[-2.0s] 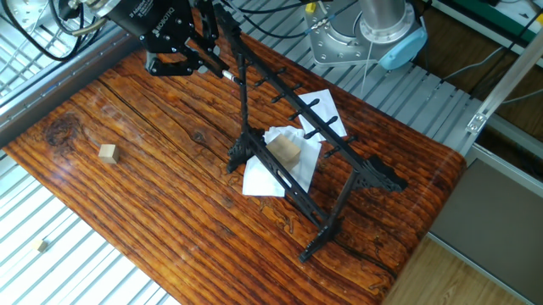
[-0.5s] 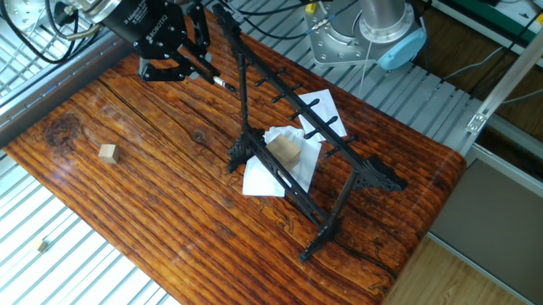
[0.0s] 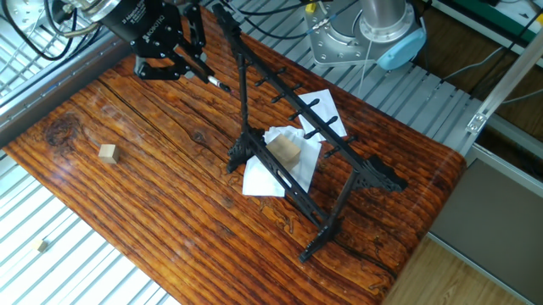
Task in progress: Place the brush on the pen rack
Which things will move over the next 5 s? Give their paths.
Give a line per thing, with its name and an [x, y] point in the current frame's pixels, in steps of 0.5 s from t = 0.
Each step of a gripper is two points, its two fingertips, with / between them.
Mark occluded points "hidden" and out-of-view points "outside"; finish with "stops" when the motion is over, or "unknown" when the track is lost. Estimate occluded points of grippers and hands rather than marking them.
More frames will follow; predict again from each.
calligraphy brush with white band: [196, 69] [195, 63] [196, 55] [199, 49] [202, 44] [207, 41] [210, 50] [210, 53] [210, 53] [208, 53] [204, 56]
gripper: [208, 69]/[207, 69] [206, 64]/[206, 64] [207, 56]/[206, 57] [209, 49]/[209, 49] [212, 44]/[212, 44] [218, 40]/[218, 40] [221, 46]/[221, 46] [223, 52]/[223, 53] [222, 53]/[222, 54] [221, 54]/[220, 54] [218, 56]/[217, 56]

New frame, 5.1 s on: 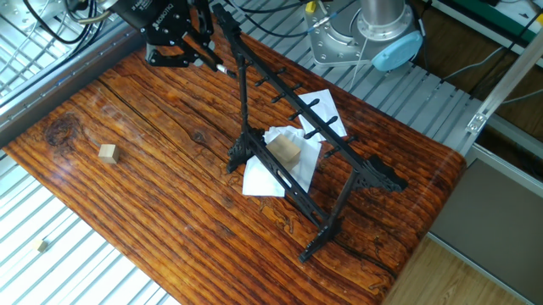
calligraphy brush with white band: [204, 57] [200, 62] [198, 65] [197, 66] [196, 64] [200, 55] [202, 51] [201, 51] [204, 48] stops
gripper: [216, 57]/[216, 58] [213, 63]/[212, 63] [211, 66]/[210, 67] [208, 67]/[208, 67] [209, 63]/[209, 64] [214, 53]/[213, 53] [214, 50]/[214, 51] [214, 51]/[214, 51] [218, 47]/[217, 47] stops

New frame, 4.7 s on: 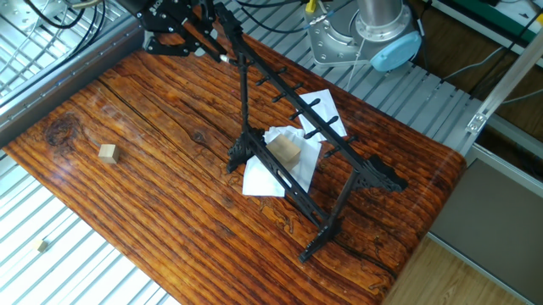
calligraphy brush with white band: [207, 47] [204, 50] [200, 54] stops
gripper: [220, 46]/[219, 46] [217, 49]/[217, 49] [213, 51]/[213, 52] stops

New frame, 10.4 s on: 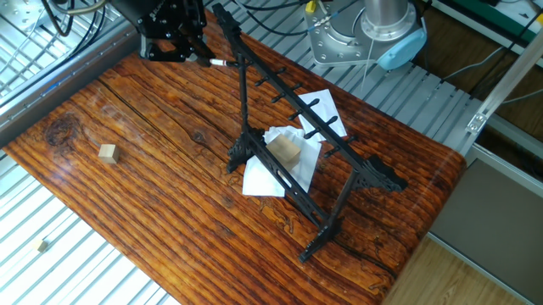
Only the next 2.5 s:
calligraphy brush with white band: [198, 58] [194, 62] [199, 71] [231, 110] [236, 114] [243, 119]
gripper: [208, 52]/[207, 53] [203, 56]/[203, 57] [202, 56]/[201, 58] [213, 44]/[201, 64] [213, 46]/[202, 64] [188, 61]/[177, 75]

